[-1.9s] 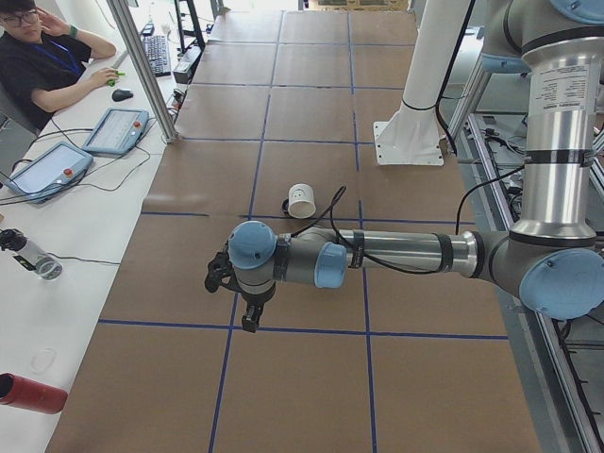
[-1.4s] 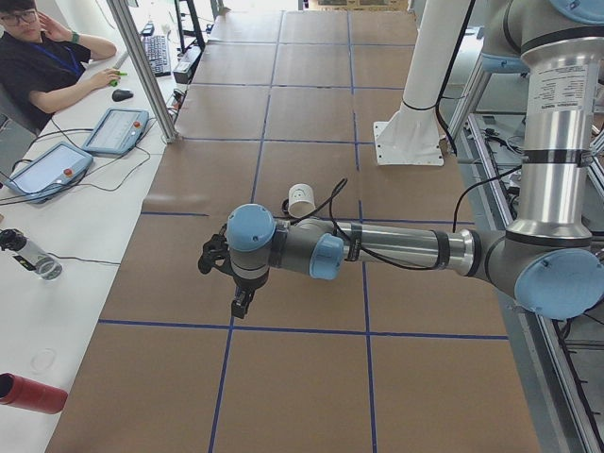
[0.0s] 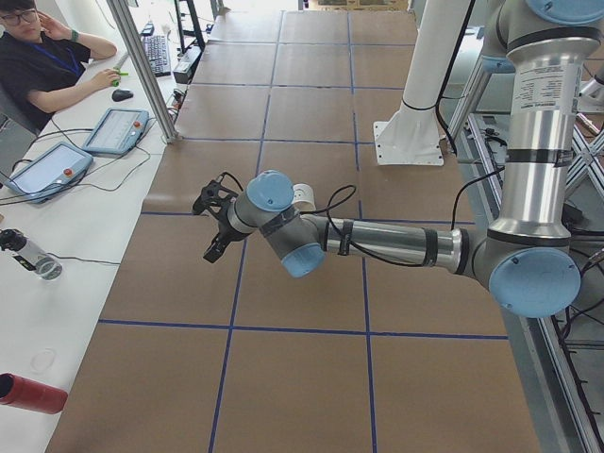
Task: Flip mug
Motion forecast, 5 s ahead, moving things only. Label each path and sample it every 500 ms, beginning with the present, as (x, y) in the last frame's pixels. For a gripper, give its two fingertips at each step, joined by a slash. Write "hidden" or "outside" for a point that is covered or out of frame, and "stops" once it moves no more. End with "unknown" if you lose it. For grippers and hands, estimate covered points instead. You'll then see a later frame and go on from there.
white mug with black handle: (300, 201) (300, 201) (300, 201) (300, 201) (300, 201) (300, 201) (300, 201) (300, 193) (300, 177) (295, 153) (295, 136)
robot's left gripper: (207, 255)/(225, 229) (237, 233)/(244, 206) (267, 211)/(268, 184) (282, 212)/(282, 188) (293, 211)/(293, 189) (299, 209)/(299, 189) (301, 204)/(301, 188) (302, 189)/(302, 187) (303, 170)/(303, 169) (291, 144)/(290, 143) (291, 123)/(291, 122)

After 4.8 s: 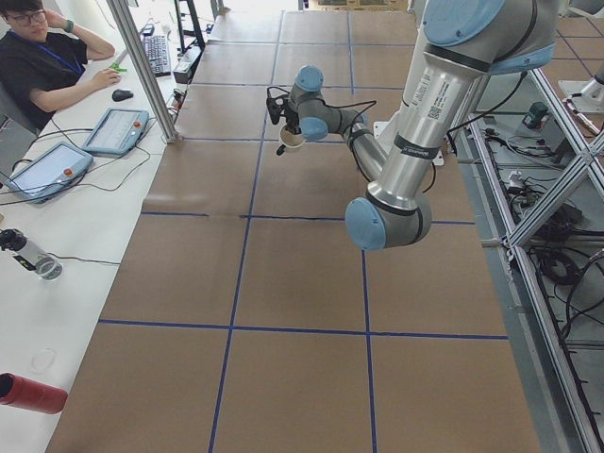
white mug with black handle: (291, 137) (299, 136) (308, 134) stops
robot's left gripper: (288, 129)/(288, 128) (295, 122)/(295, 121) (305, 128)/(304, 127) (305, 128)/(305, 127) (306, 129)/(306, 127) (310, 129)/(307, 120) (304, 116)/(301, 99) (276, 126)/(279, 108) (237, 167)/(247, 146) (228, 262)/(240, 233) (250, 336)/(261, 299)

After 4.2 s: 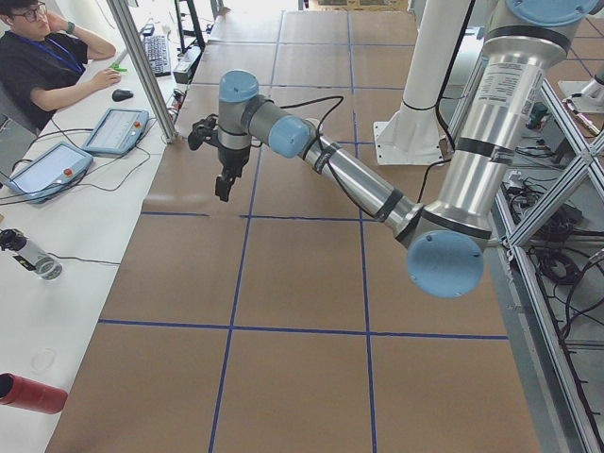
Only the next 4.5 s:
robot's left gripper: (226, 201)/(238, 179) (236, 309)/(249, 275) (251, 339)/(261, 302) (248, 334)/(258, 299) (252, 323)/(260, 289) (257, 329)/(264, 295) stops

